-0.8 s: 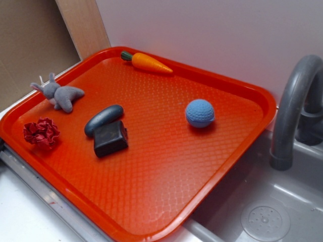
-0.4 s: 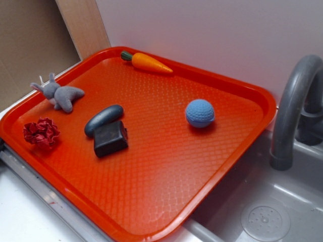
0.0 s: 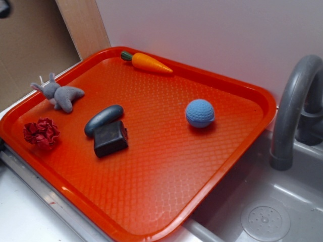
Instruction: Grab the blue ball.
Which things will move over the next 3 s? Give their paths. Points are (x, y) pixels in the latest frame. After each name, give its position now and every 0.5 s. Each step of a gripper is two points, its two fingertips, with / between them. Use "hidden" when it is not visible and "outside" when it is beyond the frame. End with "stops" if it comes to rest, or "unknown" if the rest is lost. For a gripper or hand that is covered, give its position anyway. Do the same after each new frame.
blue ball: (200, 113) (200, 113) (200, 113) (200, 113) (201, 113) (191, 109) (145, 85)
robot's right gripper: outside/(3, 7) (87, 14)/(89, 27) (159, 43)/(160, 63) (189, 84)/(189, 112) (192, 100)/(194, 127) (201, 111)/(204, 134) (146, 79)/(155, 94)

